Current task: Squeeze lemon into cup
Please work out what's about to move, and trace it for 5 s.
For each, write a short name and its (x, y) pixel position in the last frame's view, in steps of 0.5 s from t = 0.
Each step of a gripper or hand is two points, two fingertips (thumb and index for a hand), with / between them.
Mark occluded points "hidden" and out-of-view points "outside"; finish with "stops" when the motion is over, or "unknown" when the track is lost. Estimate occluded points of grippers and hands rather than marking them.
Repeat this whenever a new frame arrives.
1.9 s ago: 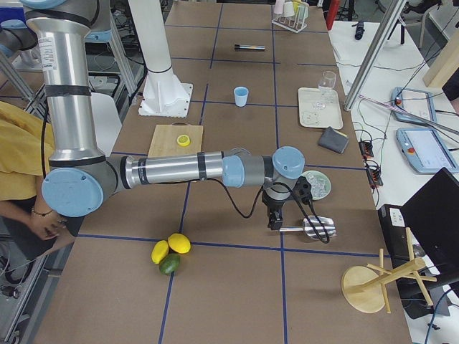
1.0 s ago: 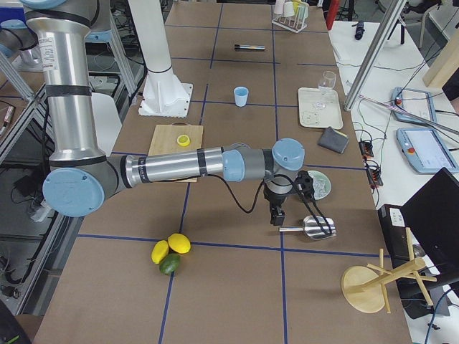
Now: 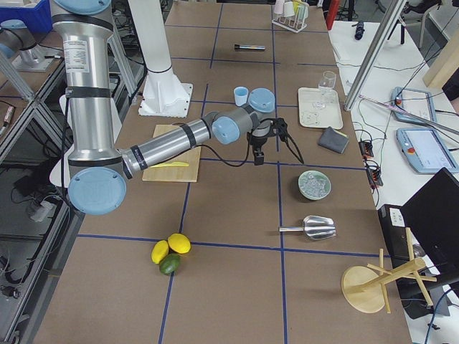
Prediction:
robot's right gripper: (252, 146)/(257, 164) (224, 122)/(226, 138) (202, 121)/(205, 134) (188, 123)/(191, 136) (187, 128)/(189, 141) (188, 130)/(188, 144) (185, 132)/(186, 146) (183, 134)/(183, 148) (182, 136)/(182, 149) (182, 137)/(182, 146) (183, 135)/(184, 141)

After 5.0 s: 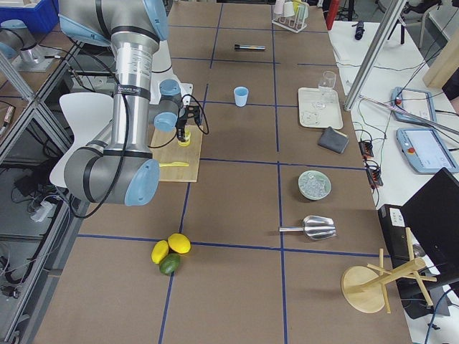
yellow lemon slice: (186, 134) (190, 129) (203, 115) (222, 96) (238, 80) (242, 83) hidden hidden hidden hidden hidden
robot's left gripper: outside/(262, 0) outside/(262, 0) outside/(262, 0) outside/(262, 0) outside/(262, 1) outside/(261, 1) outside/(260, 1) outside/(260, 1) (263, 8)/(260, 12) (260, 29)/(260, 35) (259, 40)/(259, 46)
robot's right gripper: (183, 135)/(183, 141) (187, 132)/(187, 136) (198, 119)/(198, 123) (222, 93)/(222, 97) (237, 82)/(236, 87) (241, 83)/(239, 89) (241, 85)/(240, 92) (242, 84)/(239, 93) (247, 81)/(244, 94) (255, 91)/(253, 106) (256, 93)/(255, 107)

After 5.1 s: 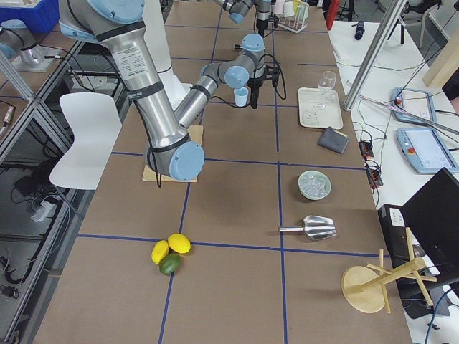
metal muddler with black tip: (250, 47) (250, 47) (250, 47) (250, 47) (250, 47) hidden hidden hidden hidden (253, 67) hidden
hand on the left: outside outside outside outside outside outside (54, 229)/(60, 234) (54, 223)/(59, 228) (54, 214)/(58, 218) (53, 205)/(58, 209) (59, 197)/(62, 202)
robot's left gripper: (259, 40)/(259, 47) (258, 43)/(257, 49) (257, 45)/(257, 50) (256, 47)/(256, 50) (258, 46)/(258, 48) (266, 51)/(265, 53) (270, 53)/(267, 54) (267, 57)/(264, 58) (263, 57)/(261, 59) (258, 60)/(256, 62) (255, 69)/(253, 71)
robot's right gripper: (256, 93)/(255, 108) (256, 93)/(254, 108) (256, 93)/(254, 108) (256, 93)/(254, 108) (257, 92)/(255, 107) (263, 95)/(261, 111) (267, 101)/(266, 117) (269, 105)/(268, 122) stops

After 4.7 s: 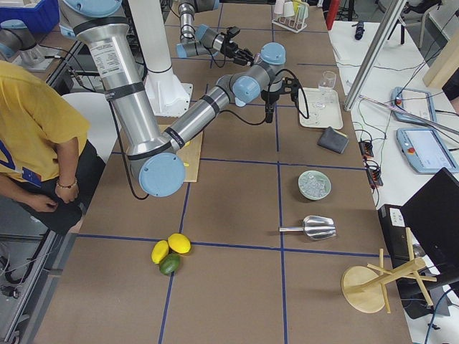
metal muddler with black tip: (253, 67) hidden hidden hidden hidden hidden hidden (275, 52) (271, 51) (264, 49) (254, 44)
hand on the left: (53, 201)/(57, 206) (62, 194)/(64, 200) (70, 188)/(71, 194) (75, 187)/(75, 195) (76, 193)/(76, 201) (76, 195)/(77, 203) (77, 194)/(78, 202) (78, 194)/(79, 202) (83, 194)/(85, 203) (83, 190)/(84, 199) (76, 179)/(76, 188)
hand on the right: (60, 198)/(66, 203) (65, 193)/(69, 198) (70, 187)/(73, 194) (73, 188)/(75, 195) (73, 194)/(76, 202) (74, 196)/(76, 204) (74, 195)/(77, 203) (75, 194)/(78, 203) (80, 196)/(83, 204) (80, 192)/(82, 200) (74, 182)/(74, 190)
robot's left gripper: (258, 63)/(256, 66) (253, 71)/(251, 73) (252, 76)/(250, 79) (251, 79)/(249, 81) (250, 79)/(248, 82) (250, 71)/(247, 74) (258, 52)/(255, 55) (280, 48)/(277, 51) (282, 53)/(279, 55) (270, 47)/(268, 50) (260, 43)/(260, 46)

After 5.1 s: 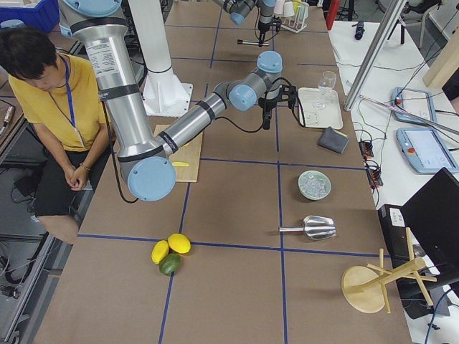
hand on the left: (75, 177)/(74, 186) (71, 176)/(71, 184) (69, 176)/(69, 184) (71, 177)/(71, 184) (73, 177)/(73, 185) (60, 144)/(59, 146) (37, 87)/(36, 81) (35, 84)/(34, 78) stops
robot's left gripper: (260, 43)/(259, 46) (258, 44)/(257, 47) (257, 44)/(257, 47) (257, 44)/(256, 47) (256, 44)/(256, 47) (257, 44)/(257, 47) (257, 45)/(257, 47) (257, 43)/(257, 48) (263, 36)/(262, 43) (271, 16)/(269, 23) outside
robot's right gripper: (267, 111)/(266, 128) (267, 110)/(266, 127) (268, 109)/(267, 126) (268, 109)/(267, 126) (268, 109)/(267, 126) (268, 108)/(267, 125) (267, 108)/(266, 125) (267, 108)/(266, 126) (270, 111)/(269, 129) (280, 135)/(281, 154) (286, 172)/(289, 194)

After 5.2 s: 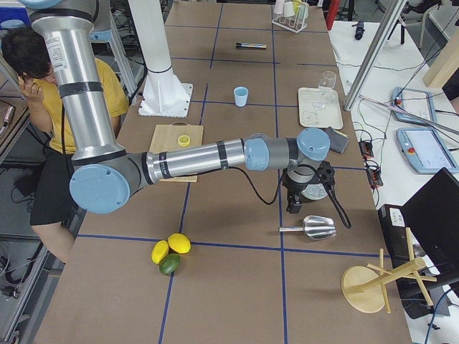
hand on the left: (37, 87)/(32, 79) (37, 87)/(32, 78) (33, 75)/(28, 66) (20, 41)/(19, 32) (16, 31)/(16, 23) (17, 31)/(17, 23) (20, 52)/(22, 48) (25, 80)/(28, 79) (29, 107)/(34, 110) (32, 115)/(37, 118) (34, 115)/(39, 118)
robot's right gripper: (285, 186)/(289, 209) (275, 201)/(279, 226) (262, 217)/(266, 243) (254, 224)/(258, 249) (253, 225)/(257, 251) (254, 222)/(258, 248) (259, 221)/(261, 246) stops

